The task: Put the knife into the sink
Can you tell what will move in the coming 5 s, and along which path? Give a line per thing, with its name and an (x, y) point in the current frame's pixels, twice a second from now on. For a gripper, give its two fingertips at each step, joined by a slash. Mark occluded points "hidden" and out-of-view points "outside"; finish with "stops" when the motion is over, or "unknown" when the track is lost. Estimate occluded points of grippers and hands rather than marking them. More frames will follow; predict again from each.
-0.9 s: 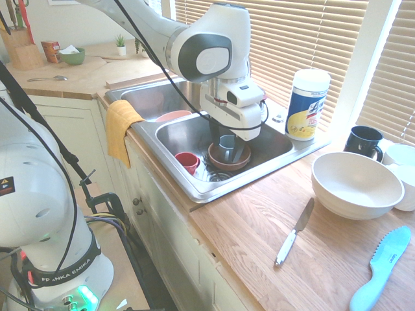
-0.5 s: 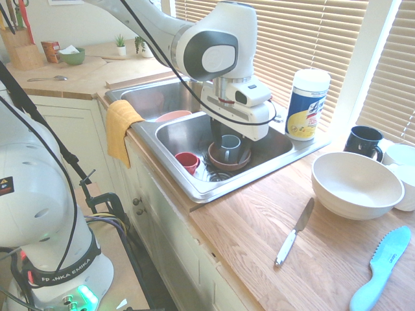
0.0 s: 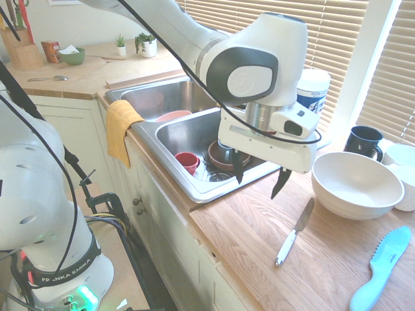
white-handled table knife: (296, 231) (296, 231) (296, 231) (296, 231) (297, 230) (299, 228) (289, 189) (263, 154) (245, 150) hidden hidden
gripper: (274, 196)/(243, 182) (298, 232)/(263, 212) (311, 251)/(275, 230) (311, 252)/(282, 234) (303, 252)/(287, 242) (296, 245)/(293, 243) (286, 201)/(284, 200) (252, 157)/(251, 156) (234, 155)/(233, 154) (225, 173)/(225, 173) (229, 186)/(228, 185)

